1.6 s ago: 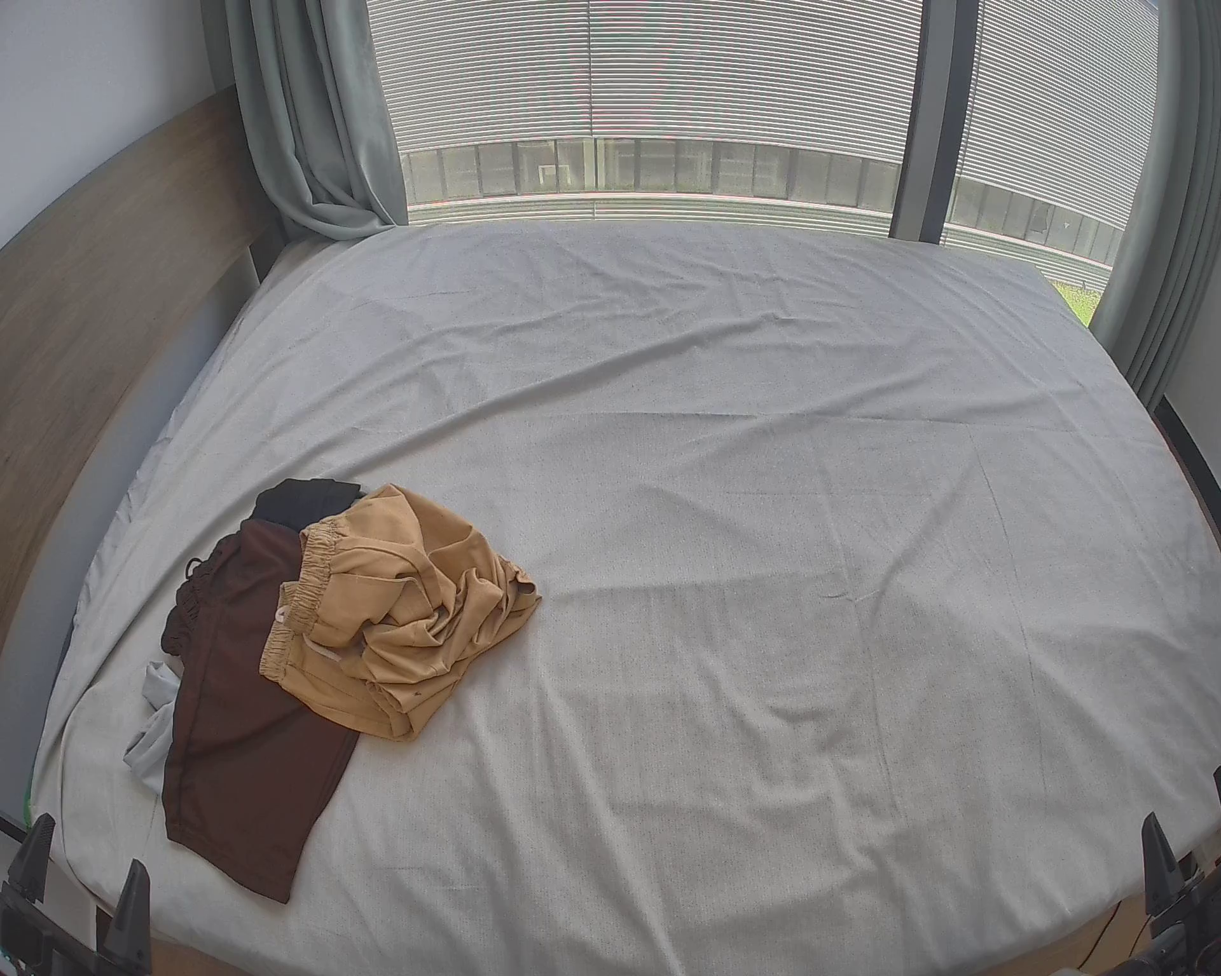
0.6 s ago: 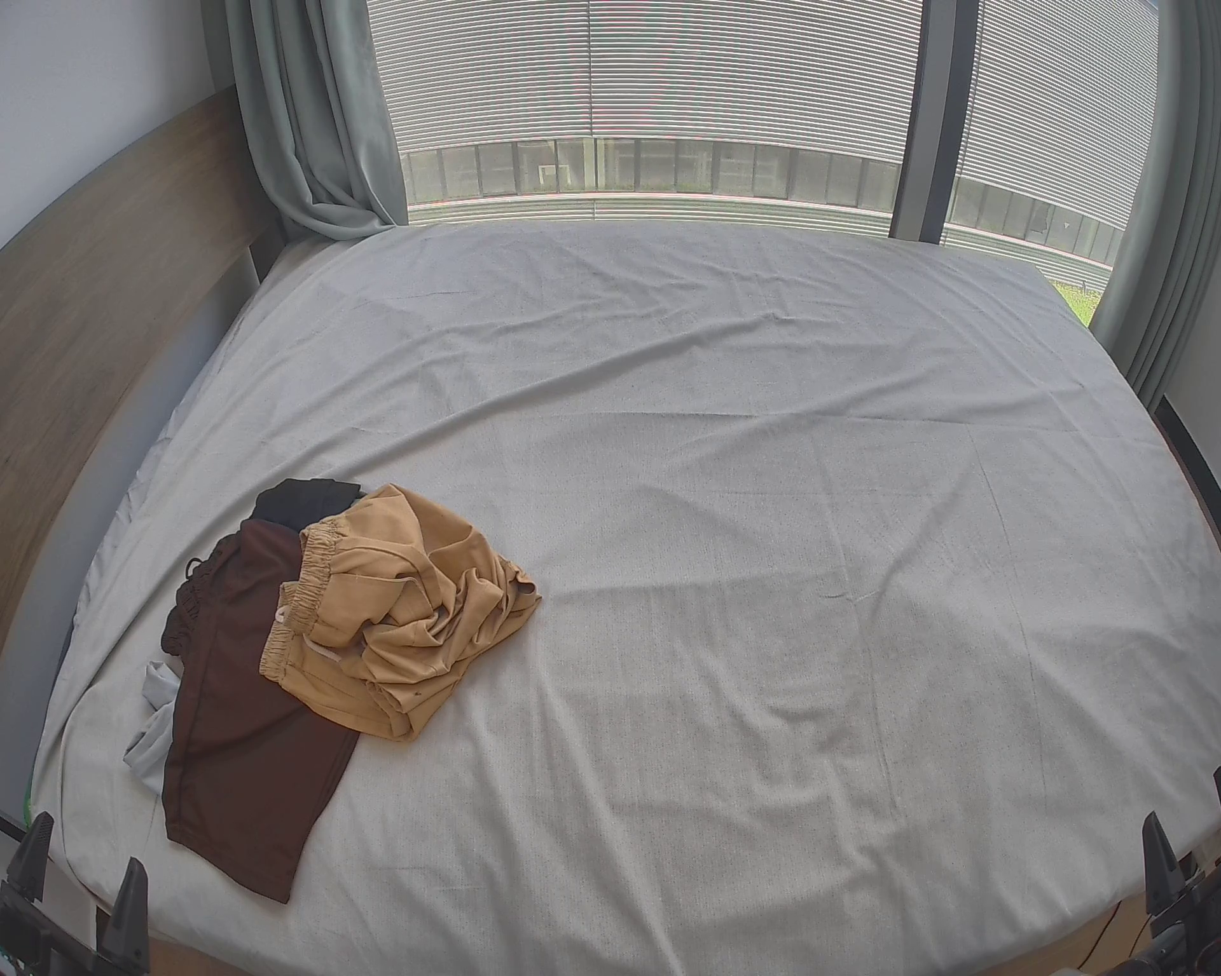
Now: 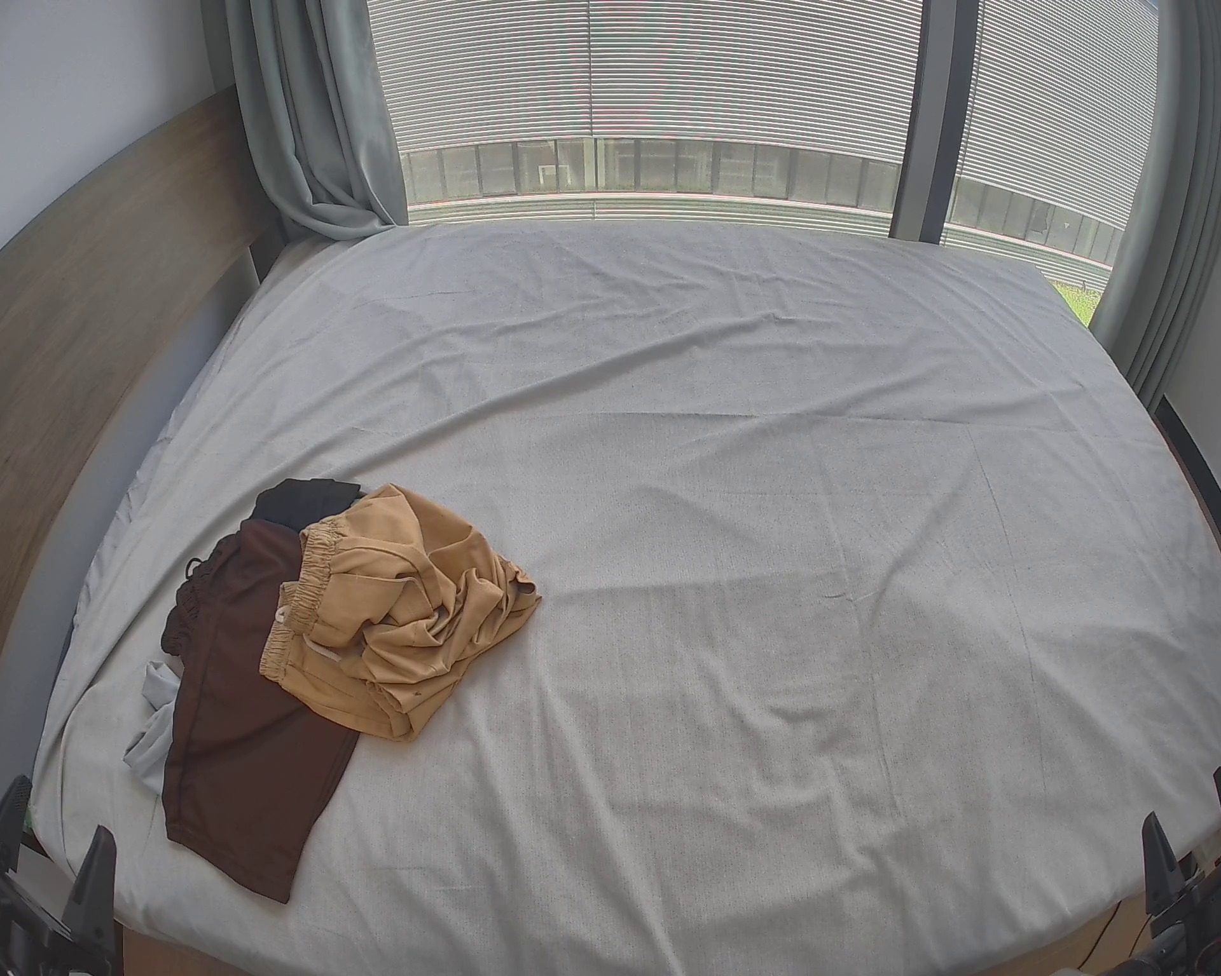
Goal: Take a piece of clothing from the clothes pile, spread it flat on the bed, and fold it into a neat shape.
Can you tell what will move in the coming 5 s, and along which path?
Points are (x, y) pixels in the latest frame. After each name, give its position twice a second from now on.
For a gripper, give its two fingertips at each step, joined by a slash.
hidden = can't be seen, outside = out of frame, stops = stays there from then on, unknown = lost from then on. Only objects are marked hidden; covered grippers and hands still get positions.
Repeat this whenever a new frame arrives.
robot's left gripper: (28, 774)/(103, 825) (57, 727)/(125, 771) (106, 683)/(171, 716) (174, 617)/(234, 635) (213, 561)/(274, 570) (247, 538)/(298, 543) (251, 536)/(294, 533) (268, 559)/(310, 554) (278, 560)/(319, 549) (281, 559)/(321, 548) (305, 560)/(346, 552)

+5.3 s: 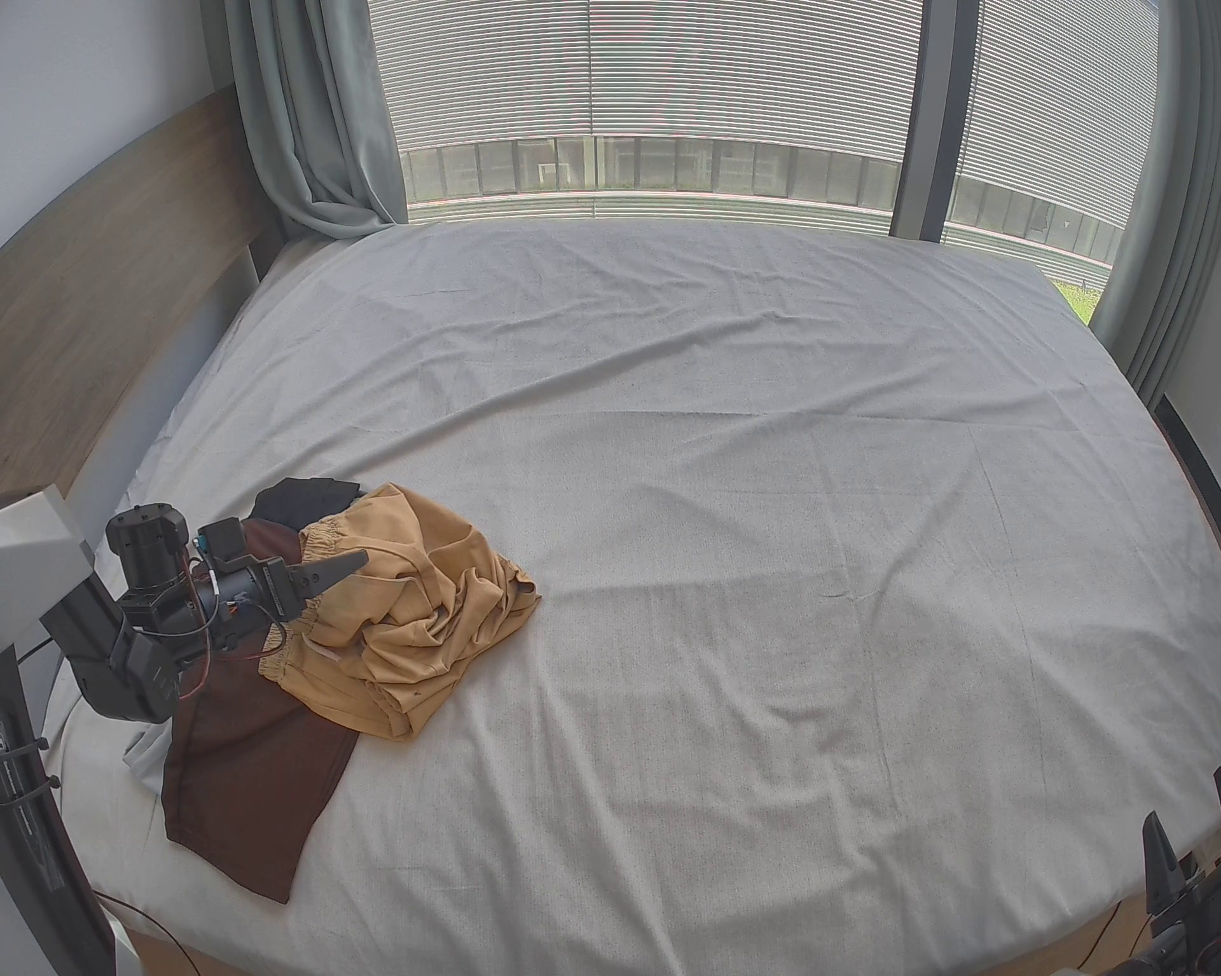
tan drawstring shorts: (395, 610) (395, 610) (395, 610) (397, 612) (405, 617) (412, 621) (419, 623) (434, 623) (448, 623) (483, 621) (555, 615)
robot's left gripper: (322, 562)/(363, 556) (332, 562)/(374, 558) (356, 569)/(362, 569) (356, 560)/(359, 559) (344, 544)/(346, 543) (351, 533)/(352, 532) (377, 542)/(379, 541) (407, 490)/(408, 486) (439, 477)/(440, 472) (484, 459)/(485, 455) (557, 408)/(558, 403)

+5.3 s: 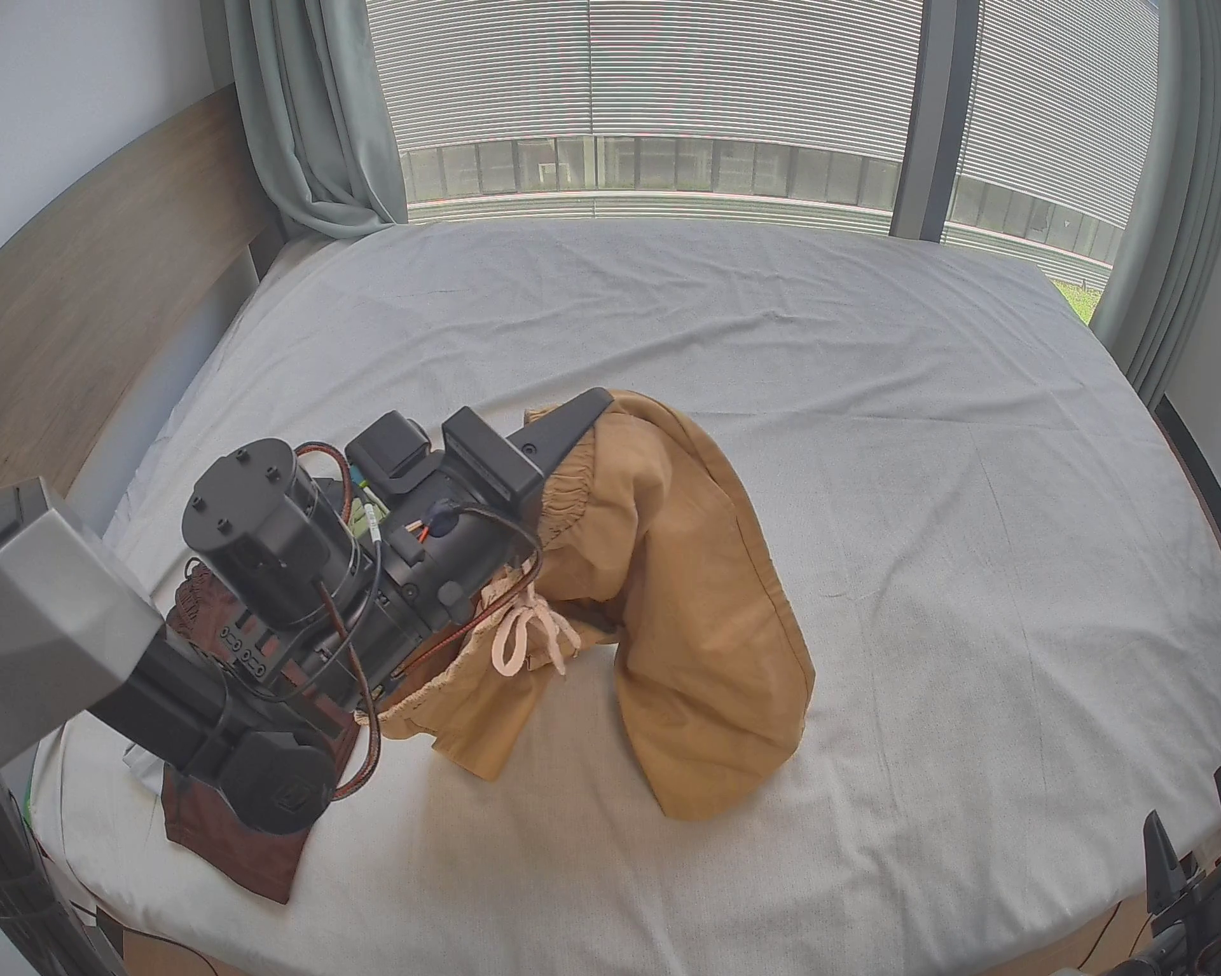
tan drawstring shorts: (620, 608) (708, 614) (797, 621) (780, 633) (694, 650) (609, 667) (602, 673) (596, 679) (589, 684) stops
robot's left gripper: (610, 397)/(612, 392) (821, 403)/(825, 397) (924, 320)/(928, 312) (796, 259)/(797, 250) (584, 426)/(584, 420) (521, 476)/(522, 471) (460, 531)/(461, 526) (422, 534)/(423, 530) (402, 570)/(404, 568) (396, 601)/(399, 600) (398, 609)/(401, 608)

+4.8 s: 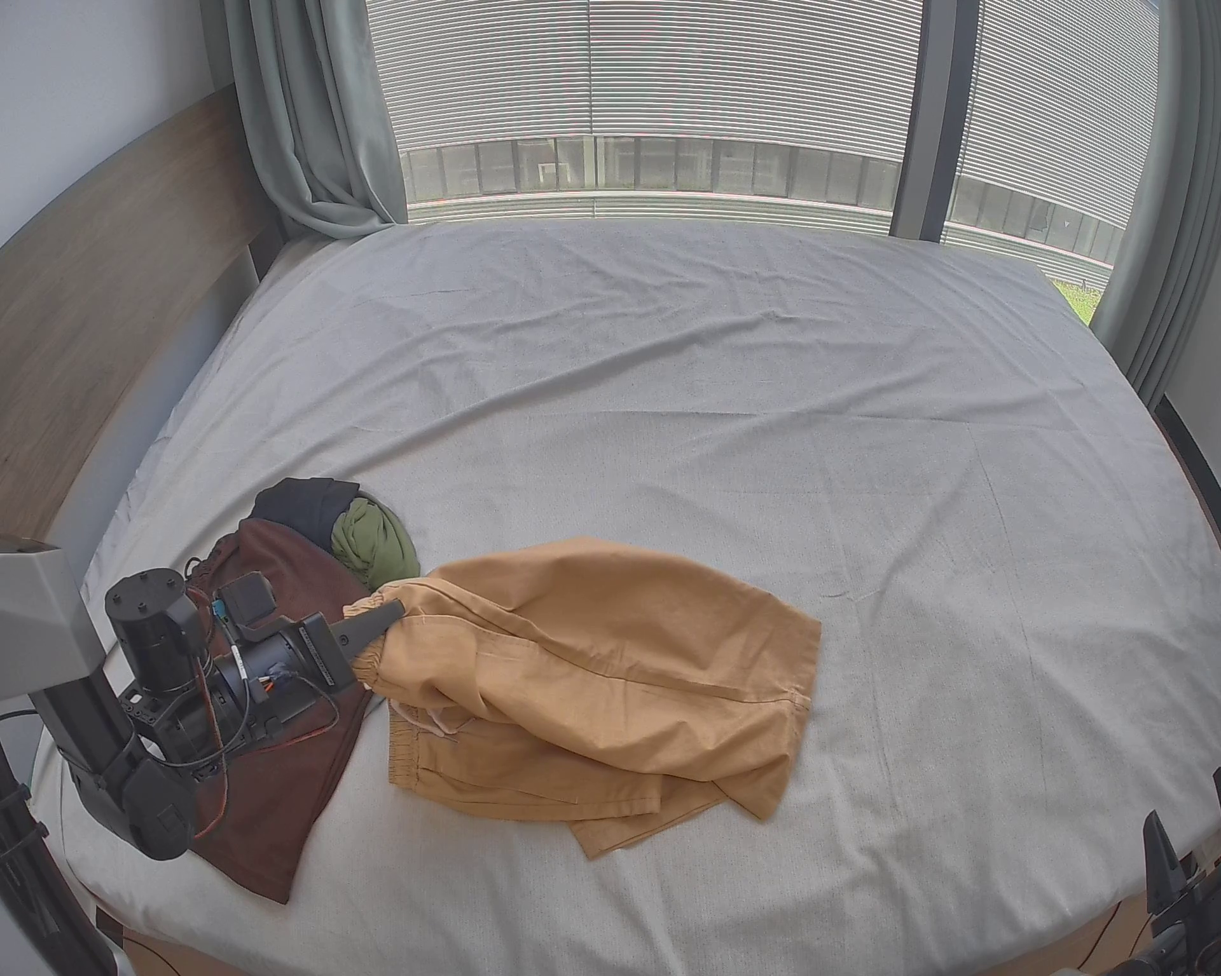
robot's right gripper: (1157, 808)/(1219, 767) (1192, 773)/outside (1210, 680)/outside (1111, 655)/(1146, 637) (1022, 566)/(1067, 566) (959, 585)/(1007, 588) (918, 609)/(961, 626) (878, 624)/(923, 635) (831, 654)/(879, 661) (814, 668)/(863, 674) (799, 685)/(847, 691)

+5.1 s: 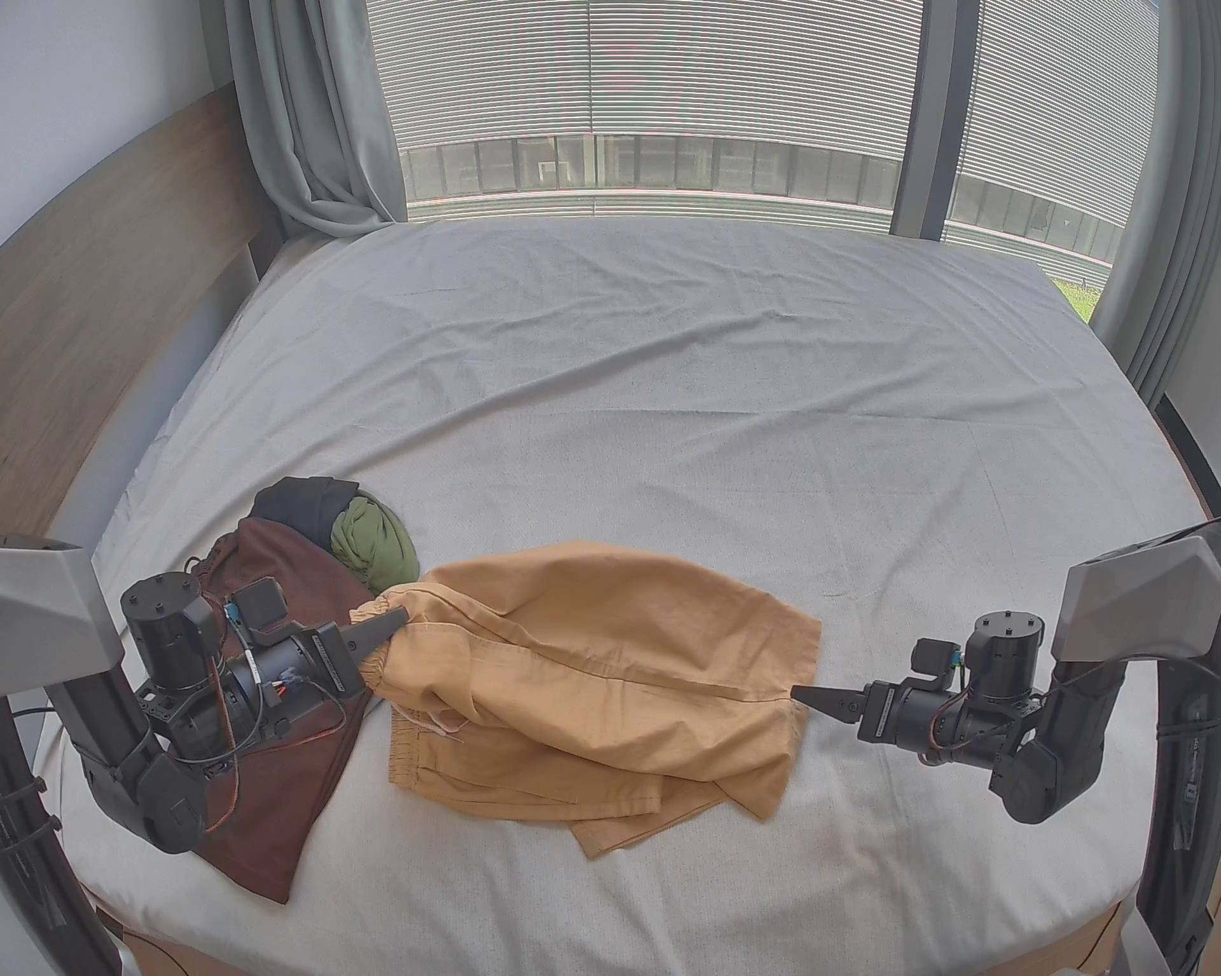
robot's right gripper: (794, 688)/(842, 695) (771, 693)/(816, 705) (749, 690)/(793, 706) (756, 668)/(798, 683) (746, 677)/(785, 692) (742, 687)/(776, 698) (778, 699)/(779, 699) (788, 723)/(790, 723) (757, 738)/(787, 738) (744, 739)/(775, 737) (750, 727)/(777, 719)

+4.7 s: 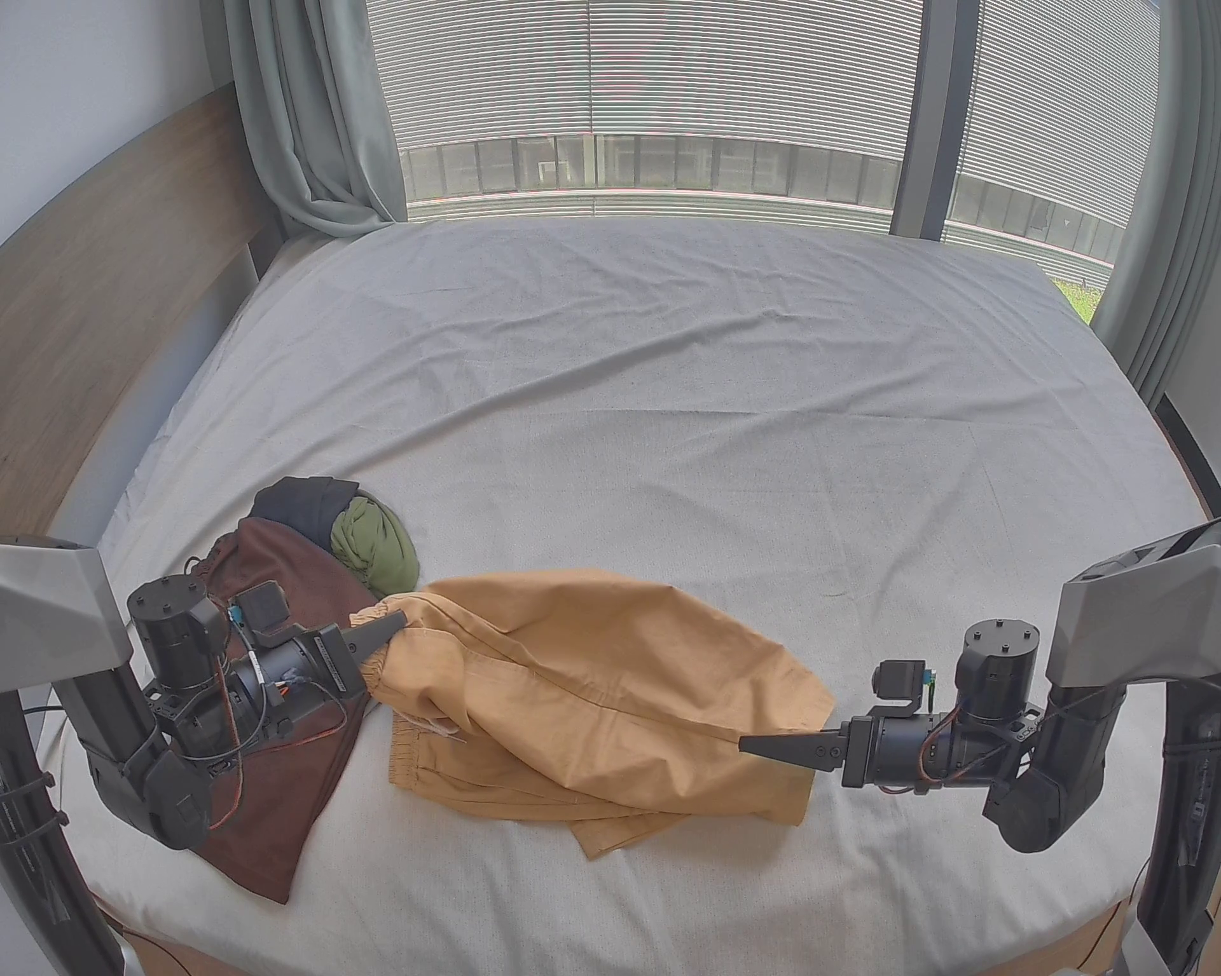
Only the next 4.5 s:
robot's right gripper: (743, 738)/(772, 732) (761, 713)/(787, 706) (776, 699)/(801, 693) (757, 735)/(787, 724) (737, 748)/(770, 739) (735, 749)/(770, 741) (729, 754)/(764, 746) (744, 752)/(750, 749) (766, 730)/(767, 729) (792, 668)/(794, 667)

